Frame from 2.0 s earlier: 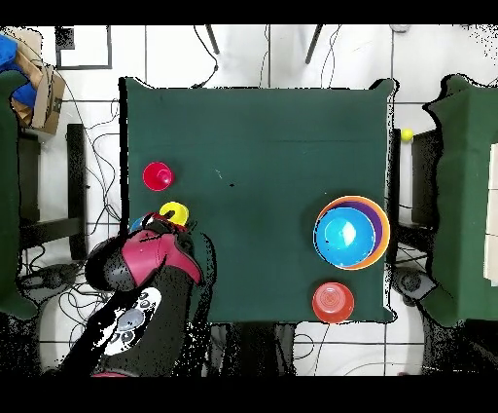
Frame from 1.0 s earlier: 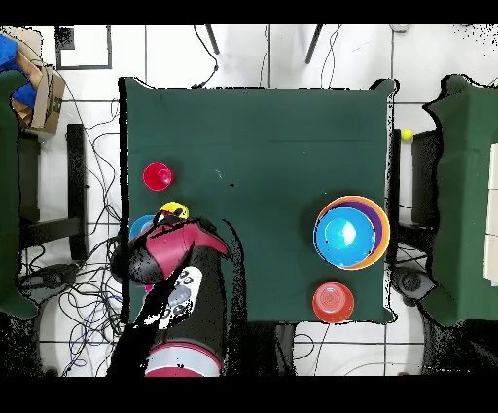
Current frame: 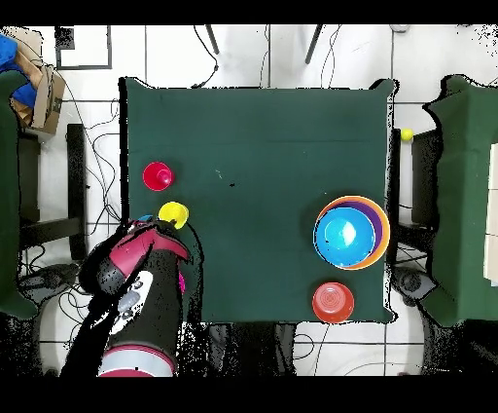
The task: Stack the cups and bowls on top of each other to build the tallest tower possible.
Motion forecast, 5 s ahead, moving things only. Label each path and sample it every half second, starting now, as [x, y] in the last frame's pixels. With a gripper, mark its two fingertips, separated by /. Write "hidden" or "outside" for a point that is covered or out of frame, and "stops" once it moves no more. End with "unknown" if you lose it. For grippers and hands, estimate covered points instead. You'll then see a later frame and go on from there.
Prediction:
yellow cup: [174, 215] [174, 215] [180, 213] [183, 214] [174, 211] [174, 213] [174, 214] [177, 215] [179, 210] [181, 209] [186, 209]
gripper: [155, 216]/[169, 218] [157, 217]/[172, 220] [166, 210]/[181, 214] [169, 209]/[183, 212] [163, 211]/[178, 215] [159, 218]/[173, 221] [160, 224]/[174, 226] [165, 225]/[179, 228] [167, 221]/[181, 224] [166, 219]/[180, 221] [166, 216]/[180, 218]

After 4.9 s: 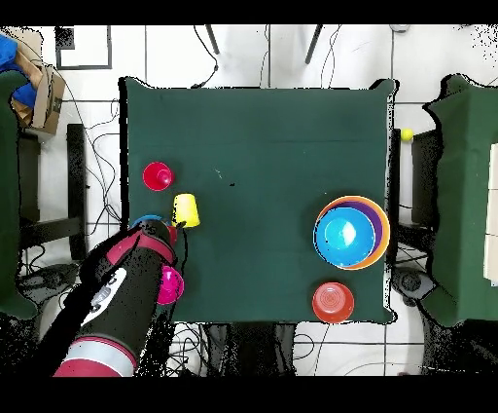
gripper: [166, 217]/[180, 220] [161, 207]/[176, 210] [157, 198]/[172, 202] [158, 196]/[173, 200] [160, 195]/[175, 199] [160, 191]/[174, 195] [161, 173]/[175, 178] [161, 155]/[175, 160] [160, 149]/[174, 154] stops

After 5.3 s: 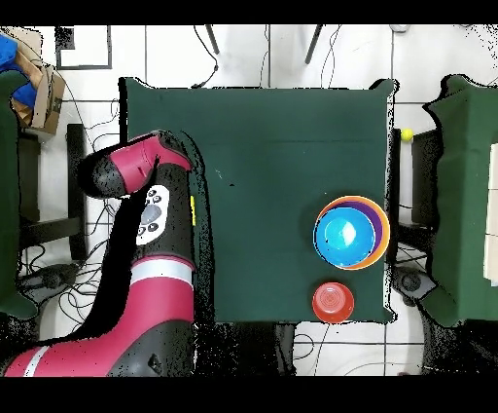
gripper: [160, 148]/[174, 154] [157, 146]/[172, 153] [154, 140]/[170, 148] [154, 146]/[170, 153] [156, 157]/[171, 162] [162, 163]/[177, 167] [163, 167]/[178, 171] [167, 169]/[181, 173] [180, 169]/[194, 173] [186, 168]/[199, 172] [181, 171]/[195, 175]

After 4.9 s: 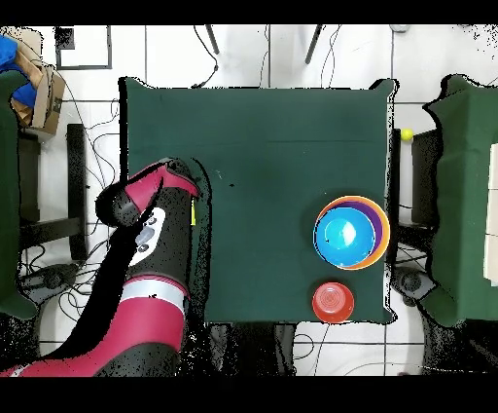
gripper: [182, 171]/[195, 174] [178, 171]/[192, 175] [174, 170]/[187, 174] [158, 167]/[173, 173] [148, 160]/[164, 166] [147, 162]/[163, 167] [148, 166]/[163, 171] [145, 174]/[160, 179] [140, 184]/[155, 188] [146, 195]/[160, 197] [154, 197]/[168, 199]

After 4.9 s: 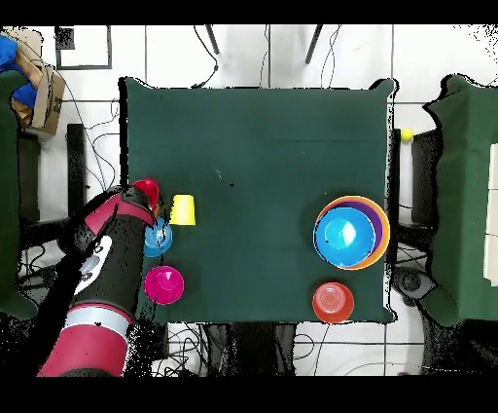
red cup: [145, 192] [148, 196] [149, 195] [147, 192] [150, 190] [157, 180] [174, 159] [189, 168] [185, 180] [204, 189] [211, 191]
gripper: [151, 196]/[165, 199] [159, 198]/[172, 201] [162, 198]/[167, 199] [160, 194]/[163, 195] [158, 191]/[159, 191] [164, 178]/[164, 178] [192, 159]/[192, 159] [206, 168]/[206, 168] [202, 180]/[202, 180] [221, 190]/[221, 190] [231, 191]/[231, 191]

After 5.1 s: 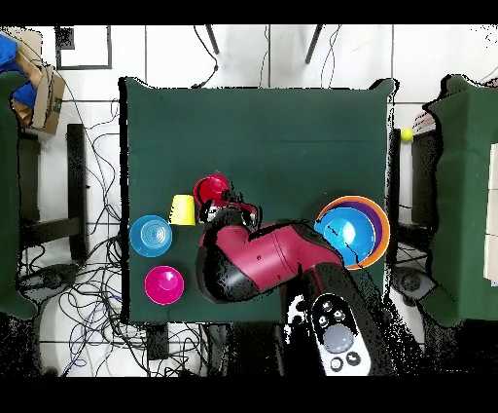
red cup: [212, 191] [217, 187] [235, 186] [255, 185] [268, 186] [283, 192] [294, 199] [297, 202] [300, 200] stops
gripper: [229, 190]/[229, 190] [234, 185]/[234, 185] [257, 182]/[257, 182] [281, 180]/[281, 180] [290, 181]/[290, 181] [304, 186]/[304, 186] [314, 194]/[314, 194] [314, 197]/[314, 197] [316, 195]/[316, 195] [327, 196]/[327, 196] [324, 195]/[324, 195]

